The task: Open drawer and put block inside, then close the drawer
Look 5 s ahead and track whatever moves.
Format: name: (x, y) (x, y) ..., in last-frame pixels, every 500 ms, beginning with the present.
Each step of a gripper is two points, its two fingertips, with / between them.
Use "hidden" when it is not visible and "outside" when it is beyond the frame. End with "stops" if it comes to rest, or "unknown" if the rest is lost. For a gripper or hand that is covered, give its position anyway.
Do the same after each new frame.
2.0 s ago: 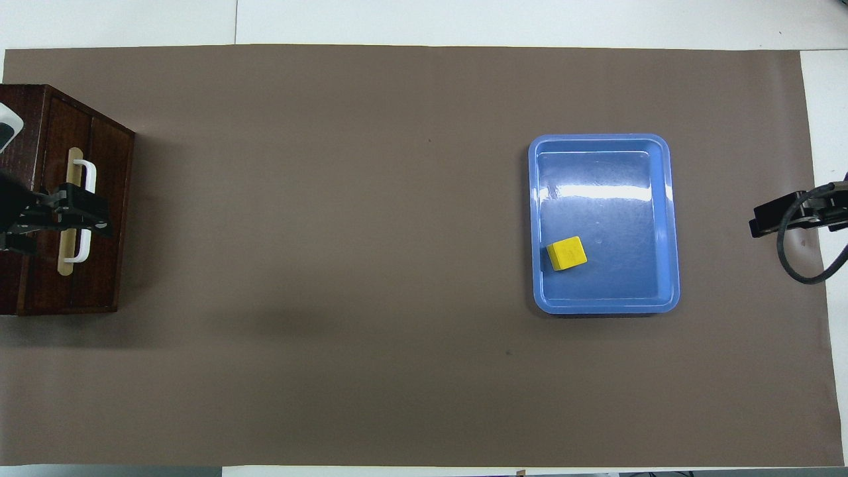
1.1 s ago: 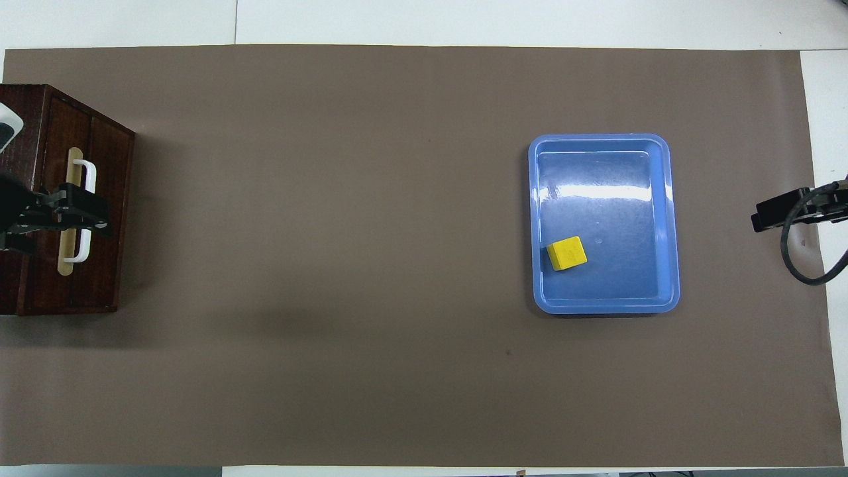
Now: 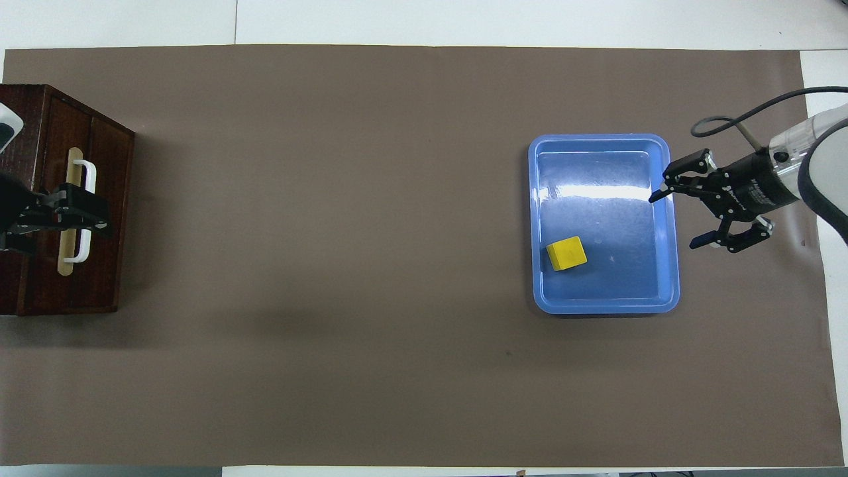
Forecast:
robot's right gripper: (673, 243)/(639, 198) (615, 246)/(595, 200) (596, 253)/(579, 208) (583, 258)/(565, 214) (578, 261)/(559, 217) (599, 257)/(584, 213) (598, 271)/(586, 223) (580, 272)/(574, 224) (567, 269)/(562, 221) stops

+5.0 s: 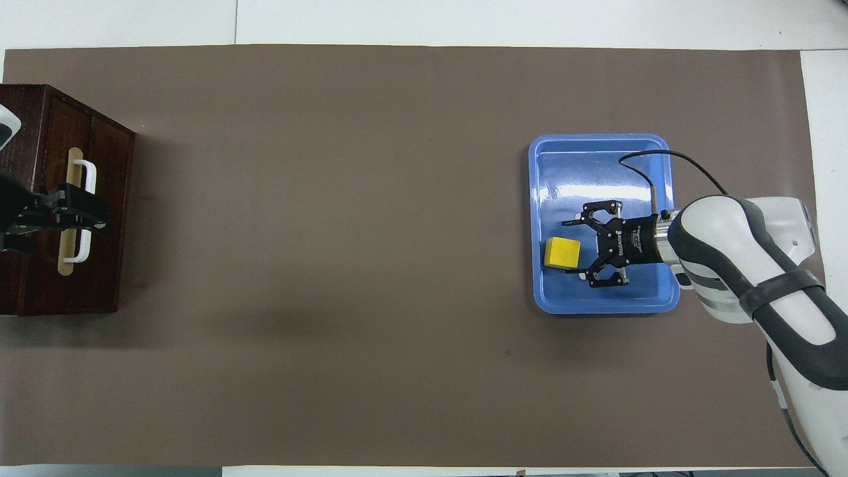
yellow block: (562, 253) (562, 252) (560, 247) (560, 240) (558, 211) (529, 195) (466, 197) (457, 198) (459, 191) (430, 193) (419, 197)
wooden drawer with white handle: (66, 208) (66, 208) (66, 208) (66, 208) (66, 208) (69, 207) (86, 202) (102, 201) stops
robot's left gripper: (106, 229)/(35, 247) (106, 229)/(35, 247) (104, 216)/(34, 233) (146, 197)/(79, 197) (140, 201)/(79, 198) (157, 206)/(99, 203) (242, 206)/(188, 204) (237, 202)/(180, 202) (281, 151)/(234, 192) (386, 152)/(384, 215) (382, 170)/(391, 227)
robot's right gripper: (566, 268)/(563, 226) (563, 262)/(561, 233) (563, 261)/(561, 233) (563, 252)/(561, 224) (555, 216)/(552, 185) (497, 209)/(493, 175) (462, 216)/(457, 181) (465, 213)/(459, 178) (467, 208)/(463, 174) (422, 213)/(422, 179) (416, 215)/(417, 181)

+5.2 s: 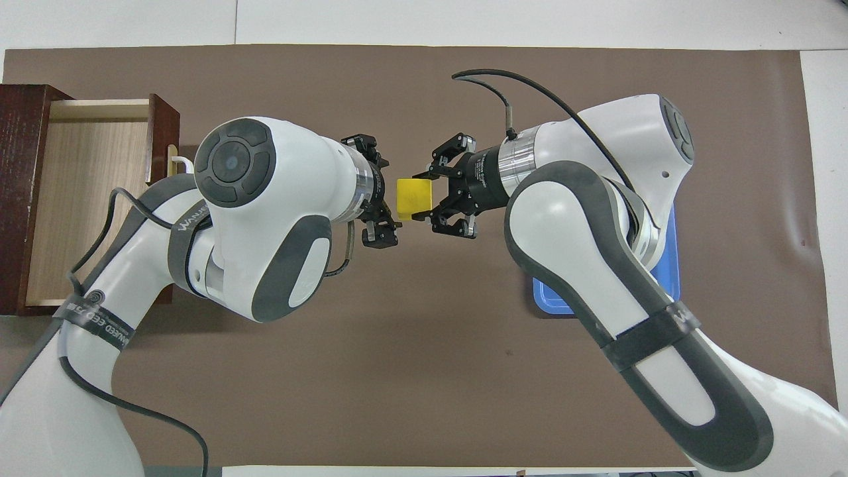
yellow block: (413, 199) (413, 198) (415, 197) (395, 192) (285, 175) (148, 171) (97, 195) (110, 195) (114, 197) hidden hidden
wooden drawer with white handle: (102, 201) (102, 201) (102, 201) (102, 201) (102, 201) (102, 201) (102, 201) (102, 201) (96, 202) (74, 206) (66, 208)
robot's left gripper: (382, 165)/(394, 221) (397, 175)/(408, 226) (403, 182)/(411, 217) (394, 183)/(399, 216) (232, 147)/(234, 184) (78, 150)/(74, 187) (93, 178)/(87, 212) (128, 139)/(114, 197) (176, 156)/(168, 209) (86, 153)/(78, 206) (78, 157)/(59, 209)
robot's right gripper: (417, 215)/(417, 181) (417, 215)/(417, 181) (418, 215)/(418, 182) (425, 217)/(427, 167) (431, 215)/(433, 157) (519, 198)/(512, 140) (637, 216)/(595, 171) (758, 206)/(694, 196) (828, 213)/(756, 223) (804, 221)/(737, 228) (827, 224)/(755, 230)

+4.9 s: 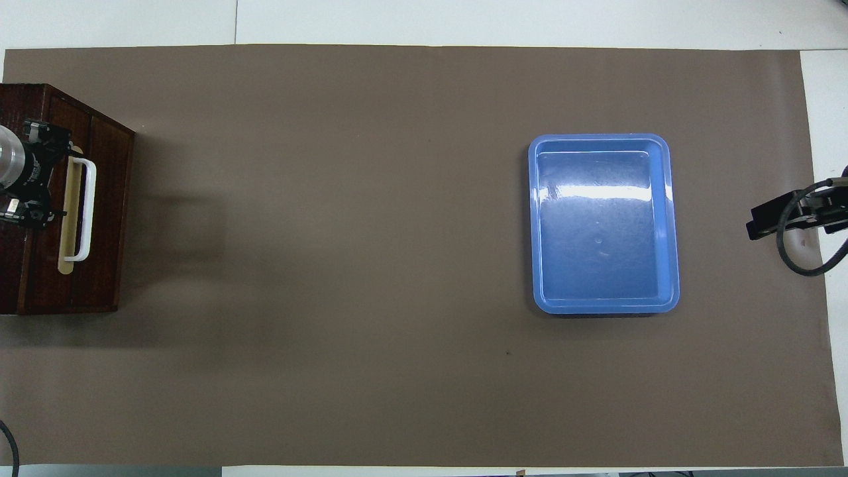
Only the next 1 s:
robot's left gripper: (74, 156)/(60, 209) (101, 177)/(52, 219) (148, 217)/(83, 239)

